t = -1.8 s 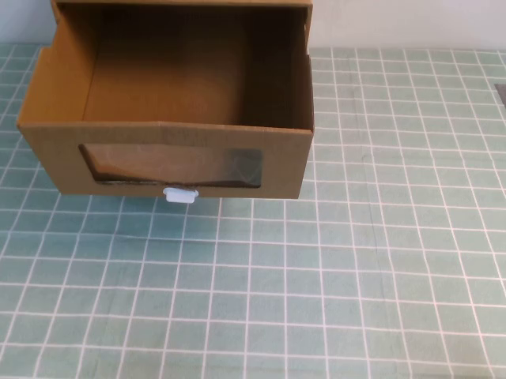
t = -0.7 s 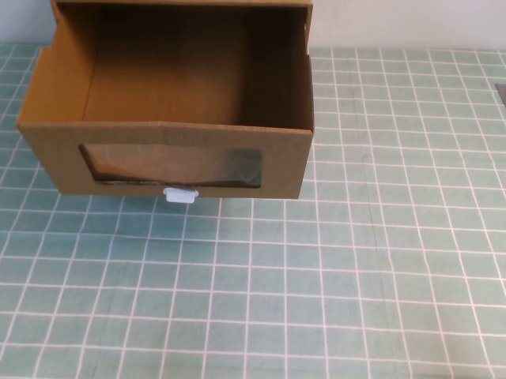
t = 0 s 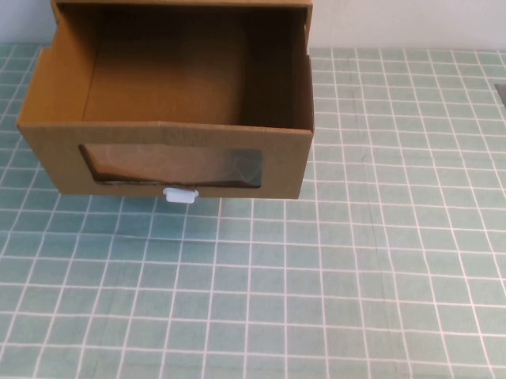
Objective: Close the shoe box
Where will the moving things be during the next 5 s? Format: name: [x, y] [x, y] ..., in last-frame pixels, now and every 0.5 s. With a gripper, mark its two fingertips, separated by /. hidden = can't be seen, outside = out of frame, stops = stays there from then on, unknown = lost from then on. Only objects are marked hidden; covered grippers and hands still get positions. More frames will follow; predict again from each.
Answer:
brown cardboard shoe box drawer: [168, 108] [168, 108] [168, 108] [168, 108] [168, 108] [168, 108] [168, 108] [168, 108] [168, 108] [168, 108] [177, 77]
right gripper: outside outside outside outside [333, 101]/[337, 92] [247, 227]/[251, 217] [219, 238]/[224, 229] [192, 249]/[196, 240] [165, 253]/[169, 246] [166, 213]/[170, 206] [173, 155]/[177, 148]

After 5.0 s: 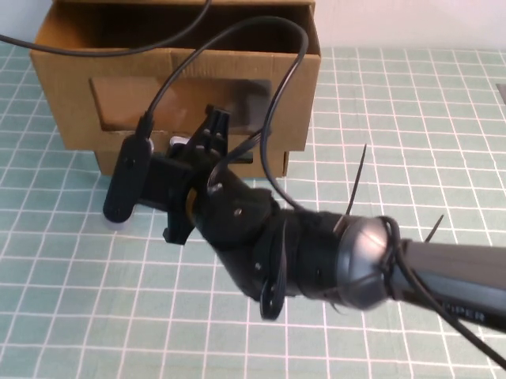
brown cardboard shoe box drawer: [177, 77] [188, 66] [190, 63] [191, 61] [188, 54] stops
right gripper: [173, 155]/[177, 148] [185, 119]/[189, 112] [184, 112]/[188, 105] [176, 95]/[181, 88] [232, 39]/[237, 31] outside outside outside outside outside outside

